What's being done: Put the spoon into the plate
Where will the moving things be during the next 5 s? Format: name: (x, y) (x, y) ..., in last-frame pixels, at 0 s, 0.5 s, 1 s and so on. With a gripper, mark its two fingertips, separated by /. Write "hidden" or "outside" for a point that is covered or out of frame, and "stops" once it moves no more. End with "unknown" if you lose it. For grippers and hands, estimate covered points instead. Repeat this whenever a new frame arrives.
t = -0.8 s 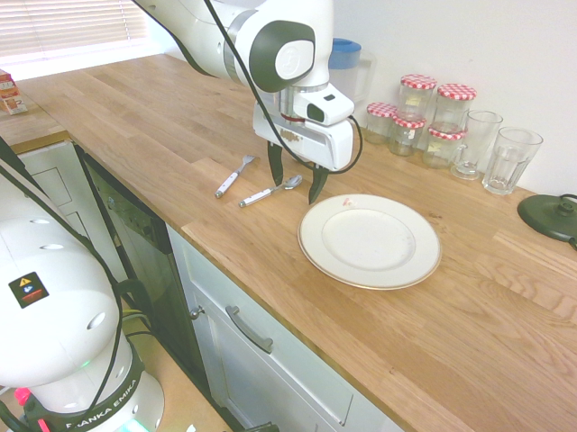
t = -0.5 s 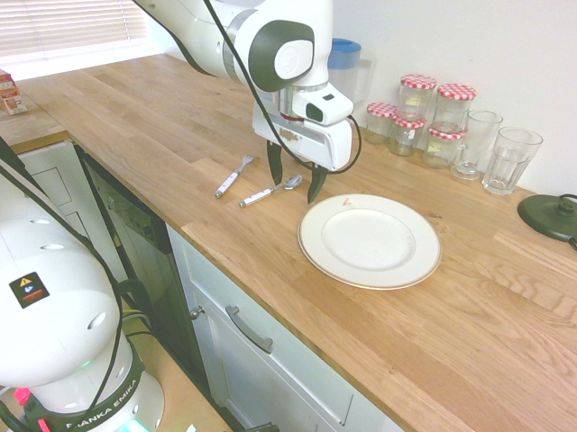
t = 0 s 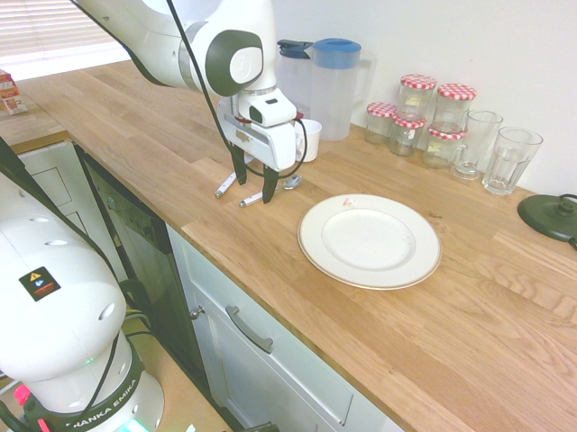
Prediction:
white-handled spoon: (271, 191) (271, 191) (271, 191) (270, 191) (270, 190) (277, 191) (310, 198) (343, 206) (364, 232) (374, 239) (375, 239)
robot gripper: (243, 185)/(266, 203) (241, 193)/(263, 212) (242, 193)/(264, 211) (246, 195)/(260, 206) (249, 196)/(256, 202) (257, 197)/(264, 203) (291, 206)/(298, 212) (324, 214)/(332, 221) (344, 241)/(351, 248) (353, 249)/(360, 256) (351, 229)/(372, 244)

